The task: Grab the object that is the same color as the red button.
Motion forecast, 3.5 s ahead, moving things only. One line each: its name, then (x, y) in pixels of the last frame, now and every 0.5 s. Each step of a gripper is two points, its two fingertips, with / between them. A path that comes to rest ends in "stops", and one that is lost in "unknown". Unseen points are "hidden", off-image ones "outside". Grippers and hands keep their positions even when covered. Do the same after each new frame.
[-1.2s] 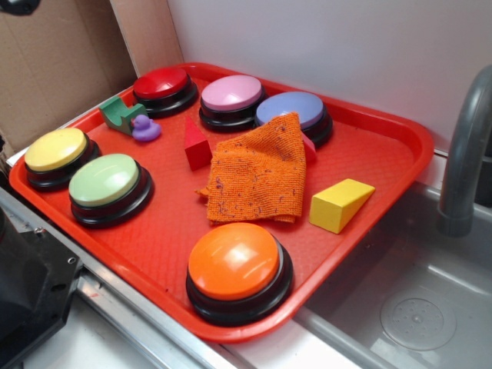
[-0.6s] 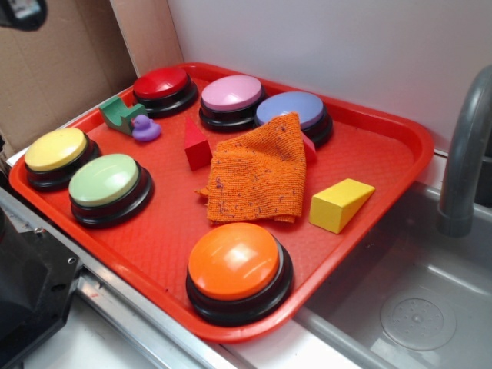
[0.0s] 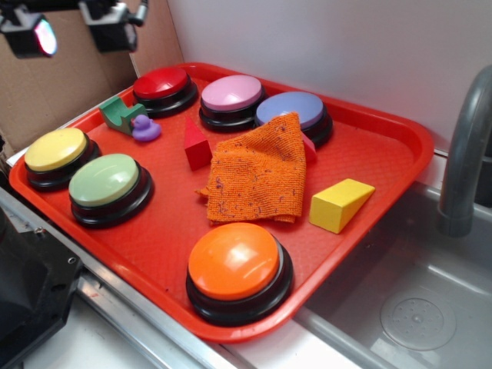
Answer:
red triangular block: (198, 145) (198, 145) (198, 145) (198, 145) (198, 145) (195, 146) (179, 151) (128, 103)
robot's right gripper: (48, 58)/(113, 54) (97, 100)/(156, 92) (140, 113)/(194, 100) (169, 127)/(220, 113) (176, 144)/(225, 129) (187, 145)/(216, 135) (186, 143)/(205, 137) (133, 89)/(154, 86)

